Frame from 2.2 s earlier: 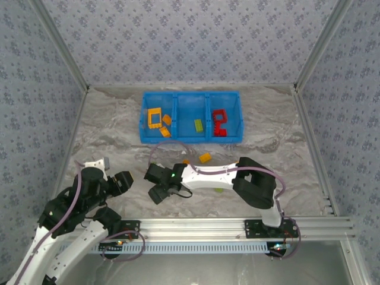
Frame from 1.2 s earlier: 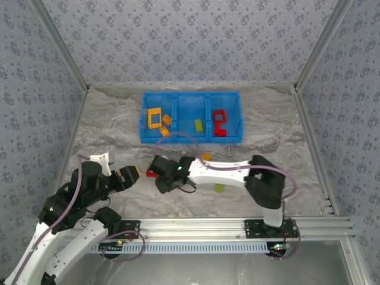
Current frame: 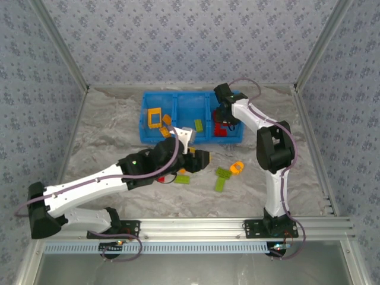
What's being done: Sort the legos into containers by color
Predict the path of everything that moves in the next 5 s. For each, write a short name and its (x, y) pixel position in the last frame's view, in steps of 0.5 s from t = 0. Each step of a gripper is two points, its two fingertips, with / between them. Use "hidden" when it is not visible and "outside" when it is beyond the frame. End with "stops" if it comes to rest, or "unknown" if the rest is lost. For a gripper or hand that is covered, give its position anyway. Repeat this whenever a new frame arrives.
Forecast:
robot's left gripper: (194, 151)/(208, 154) (203, 152)/(219, 158) (189, 149)/(205, 153) (161, 158)/(176, 159) (142, 164)/(156, 162) (146, 166)/(158, 164) (149, 162)/(155, 162) (177, 124)/(183, 124) (186, 124)/(192, 125) (182, 128)/(192, 130) (178, 116)/(191, 117)
robot's right gripper: (223, 120)/(231, 121) (221, 120)/(231, 122) (221, 111)/(232, 112) (207, 155)/(220, 149) (187, 190)/(199, 179) (169, 191)/(181, 178) (171, 187)/(184, 175) (200, 152)/(217, 143) (203, 148)/(220, 141) (206, 148)/(224, 141) (211, 149)/(229, 143)

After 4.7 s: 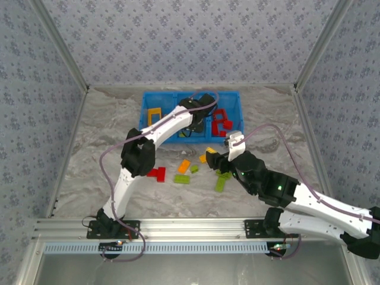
red rectangular brick: (161, 174) (161, 174) hidden hidden hidden hidden hidden (220, 128) stops
robot's left gripper: (183, 125)/(193, 127) (162, 127)/(176, 126) (115, 170)/(127, 166) (115, 179)/(126, 178) (118, 179)/(129, 178) (123, 176)/(134, 175) (158, 158)/(170, 158) (200, 152)/(215, 155) (212, 154)/(227, 159) (204, 154)/(218, 159) (168, 161)/(180, 164)
robot's right gripper: (209, 148)/(227, 142) (194, 159)/(210, 151) (159, 179)/(174, 171) (154, 182)/(170, 178) (158, 179)/(169, 177) (166, 173)/(172, 172) (214, 133)/(221, 134) (222, 130)/(228, 131) (219, 129)/(225, 130) (220, 119)/(231, 120) (202, 168)/(213, 161)

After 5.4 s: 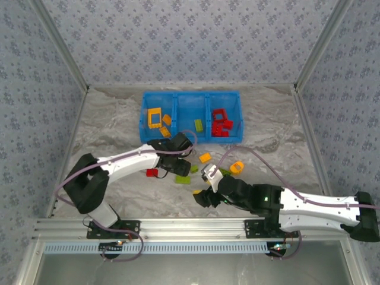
short red brick: (152, 172) (152, 172) (152, 172) (152, 172) (152, 172) (152, 172) (152, 172) (152, 172) hidden (157, 170) (198, 138)
robot's left gripper: (173, 166)/(185, 170) (179, 167)/(189, 171) (181, 166)/(186, 168) (155, 133)/(161, 133) (152, 132)/(157, 132) (149, 135)/(159, 135) (137, 117)/(150, 114) (127, 159)/(140, 158) (121, 180)/(132, 176) (123, 181)/(134, 177) (152, 167)/(162, 164)
robot's right gripper: (194, 191)/(204, 180) (195, 187)/(206, 177) (195, 187)/(206, 177) (179, 175)/(191, 164) (164, 165)/(178, 154) (162, 165)/(176, 154) (155, 170)/(167, 159) (153, 180)/(162, 166) (152, 177)/(159, 166) (155, 172)/(158, 168) (195, 139)/(200, 136)

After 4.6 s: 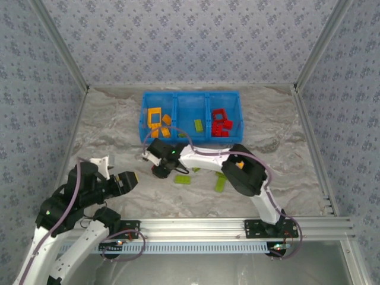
short red brick: (157, 170) (208, 130) hidden (226, 131) stops
long green brick: (182, 179) (182, 179) (182, 179) (182, 179) (182, 179) (182, 179) (182, 179) hidden hidden (189, 128) (189, 128)
robot's left gripper: (127, 180)/(137, 176) (161, 163)/(172, 161) (192, 157)/(205, 159) (192, 157)/(205, 160) (174, 173)/(189, 169) (176, 187)/(184, 174) (181, 184)/(186, 172) (181, 182)/(184, 176) (186, 131)/(191, 127) (184, 128)/(190, 126) (184, 131)/(193, 129)
robot's right gripper: (158, 172)/(161, 168) (207, 135)/(212, 133) (224, 129)/(229, 128) (222, 131)/(233, 131) (208, 137)/(222, 132) (203, 176)/(214, 166) (202, 180)/(213, 169) (203, 179)/(213, 169) (205, 158)/(219, 149) (200, 147)/(215, 140) (201, 146)/(216, 140)

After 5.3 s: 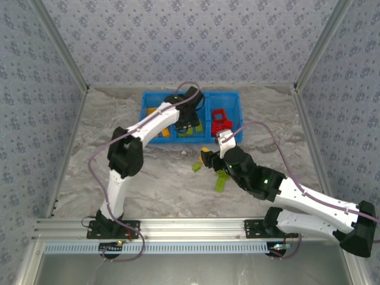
small green brick: (197, 167) hidden hidden hidden hidden hidden hidden (180, 122) stops
robot's left gripper: (183, 127)/(193, 124) (168, 142)/(180, 141) (144, 177)/(155, 179) (143, 182)/(154, 183) (145, 177)/(156, 177) (156, 159)/(169, 160) (161, 157)/(173, 158) (170, 162)/(183, 163) (192, 163)/(204, 169) (201, 156)/(211, 165) (199, 153)/(209, 162)
robot's right gripper: (204, 148)/(220, 142) (200, 168)/(217, 162) (193, 172)/(207, 168) (193, 169)/(200, 167) (188, 149)/(194, 147) (182, 127)/(187, 126) (179, 129)/(188, 127) (192, 120)/(201, 118) (222, 161)/(238, 158) (221, 168)/(236, 165) (220, 170)/(235, 167)

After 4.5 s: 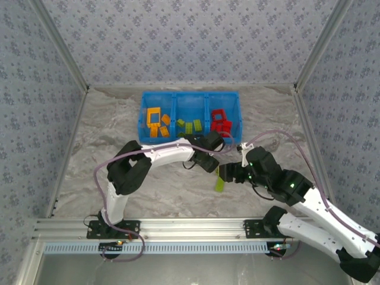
robot's left gripper: (201, 156)/(211, 165) (199, 153)/(209, 163) (201, 155)/(208, 160) (188, 148)/(193, 151) (154, 133)/(159, 133) (160, 126)/(165, 125) (161, 127)/(169, 123) (155, 119)/(164, 115) (176, 169)/(185, 171) (176, 180)/(185, 182) (178, 179)/(188, 181)
robot's right gripper: (221, 168)/(236, 165) (220, 169)/(235, 167) (222, 168)/(236, 165) (215, 170)/(230, 166) (175, 173)/(189, 161) (175, 170)/(189, 158) (171, 170)/(185, 158) (193, 163)/(210, 155) (214, 175)/(231, 167) (216, 175)/(229, 167) (220, 172)/(227, 168)

